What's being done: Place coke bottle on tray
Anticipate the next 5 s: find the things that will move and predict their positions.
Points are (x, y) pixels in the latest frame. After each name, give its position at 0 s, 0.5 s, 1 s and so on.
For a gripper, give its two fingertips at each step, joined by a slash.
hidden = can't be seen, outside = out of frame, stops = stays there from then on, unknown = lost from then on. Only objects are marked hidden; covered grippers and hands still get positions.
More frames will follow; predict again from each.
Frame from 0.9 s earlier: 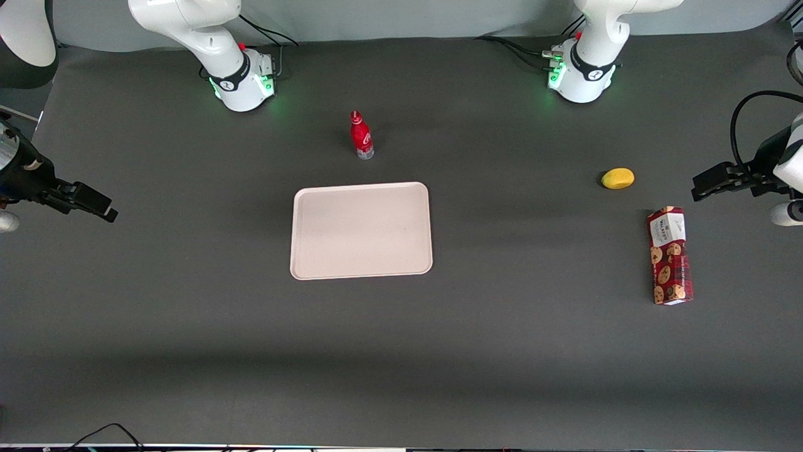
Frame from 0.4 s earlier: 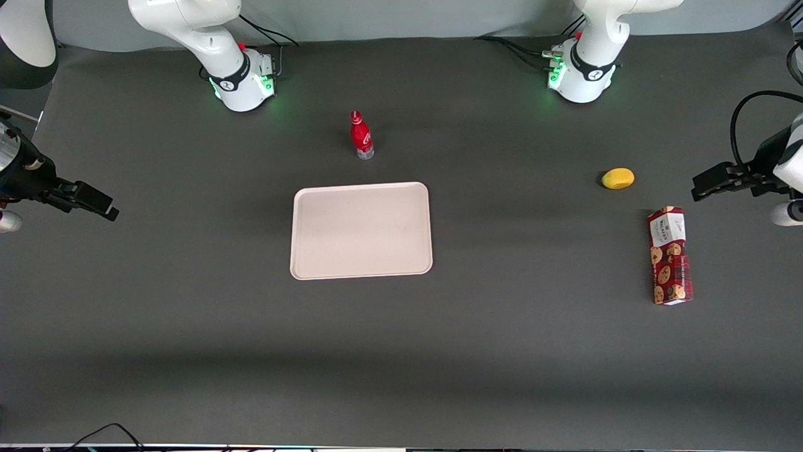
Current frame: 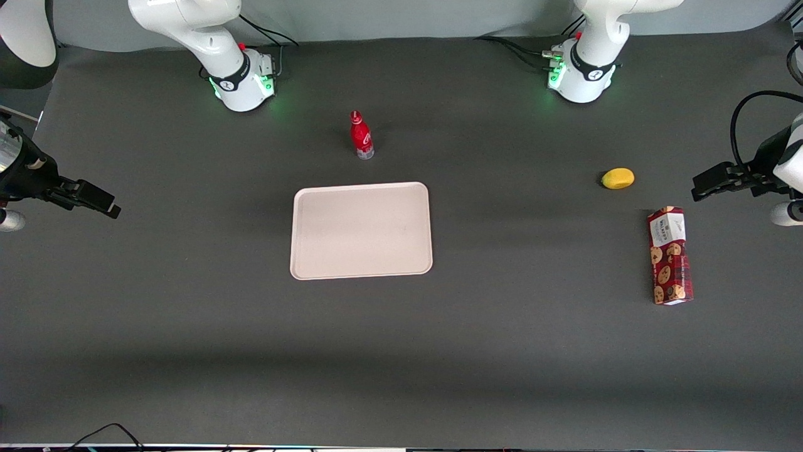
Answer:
gripper: (76, 207)/(116, 215) (77, 205)/(118, 213) (131, 191)/(175, 191) (251, 145)/(297, 138) (324, 97)/(366, 86) (347, 102)/(382, 91) (344, 120)/(376, 109) (341, 126)/(372, 115) (341, 128)/(372, 117) (350, 129)/(367, 123) (355, 128)/(367, 124)

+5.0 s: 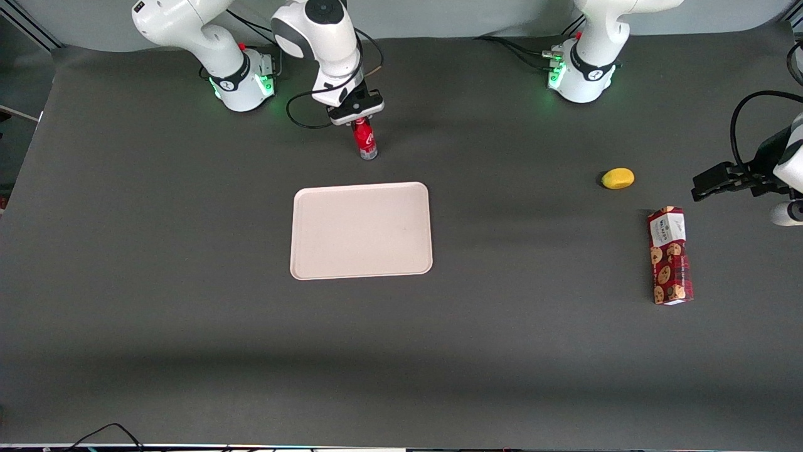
red coke bottle: (364, 137) (349, 118) (322, 102) (320, 167) (304, 234) (307, 248) stops
gripper: (355, 128)/(367, 124) (339, 106)/(354, 101) (304, 79)/(322, 73) (306, 154)/(324, 149) (286, 226)/(302, 222) (294, 243)/(308, 239) (294, 244)/(308, 241) (278, 246)/(313, 239) (227, 225)/(270, 219) (106, 197)/(152, 201) (52, 197)/(96, 207)

